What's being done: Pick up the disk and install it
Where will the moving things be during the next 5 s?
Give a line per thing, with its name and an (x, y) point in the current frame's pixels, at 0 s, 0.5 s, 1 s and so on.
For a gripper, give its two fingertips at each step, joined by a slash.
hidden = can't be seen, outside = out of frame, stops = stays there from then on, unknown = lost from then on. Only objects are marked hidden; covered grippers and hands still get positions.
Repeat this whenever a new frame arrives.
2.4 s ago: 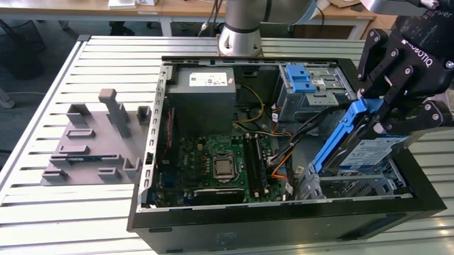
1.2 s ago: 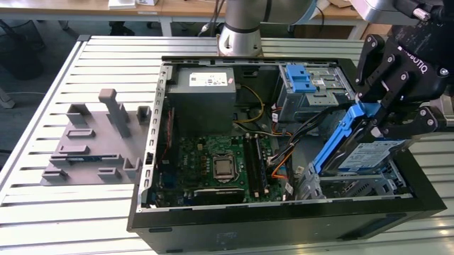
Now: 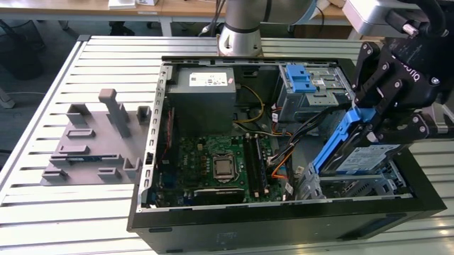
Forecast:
hard disk in blue caddy: (366, 146) (365, 147) (365, 148) (364, 149) (363, 150) (362, 151) (361, 152) (360, 153) (359, 154) stops
black two-finger gripper: (359, 147)/(355, 137) (358, 148)/(354, 139) (357, 149)/(354, 140) (356, 150)/(353, 141) (355, 151)/(351, 142) (354, 153)/(350, 143) (352, 154)/(349, 145) (352, 155)/(348, 146) (351, 156)/(347, 147) stops

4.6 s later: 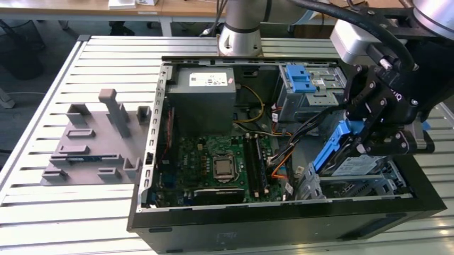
hard disk in blue caddy: (358, 155) (357, 156) (356, 157) (355, 158) (355, 159) (354, 160) (353, 161) (353, 162) (352, 162) stops
black two-finger gripper: (350, 157)/(346, 148) (348, 159)/(345, 149) (347, 160)/(343, 151) (346, 161)/(342, 152) (345, 162)/(342, 153) (344, 163)/(341, 154) (343, 164)/(340, 155) (343, 165)/(340, 155) (342, 165)/(339, 156) stops

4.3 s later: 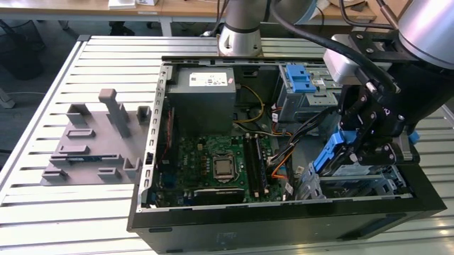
hard disk in blue caddy: (352, 163) (351, 164) (349, 166) (348, 167) (347, 169) (346, 170) (345, 170) (343, 173) (340, 176) (337, 179) (333, 183)
black two-finger gripper: (342, 166)/(339, 157) (341, 167)/(338, 158) (339, 169)/(336, 160) (338, 170)/(335, 161) (337, 172)/(334, 162) (336, 173)/(333, 164) (335, 174)/(332, 165) (333, 173)/(331, 164) (332, 170)/(330, 163) (331, 167)/(329, 162) (330, 164)/(329, 160)

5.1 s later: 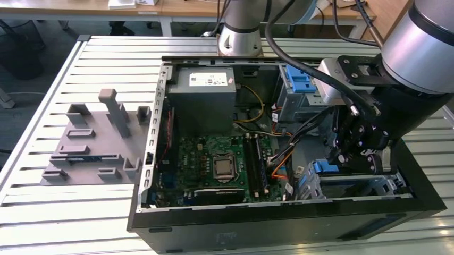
black two-finger gripper: (330, 164)/(328, 160) (330, 164)/(328, 160) (330, 164)/(328, 160) (331, 164)/(330, 160) (337, 164)/(335, 160) (341, 162)/(340, 159) (347, 159)/(345, 156) (349, 155)/(348, 151) (352, 152)/(350, 148) (354, 150)/(352, 147) (355, 148)/(354, 145)

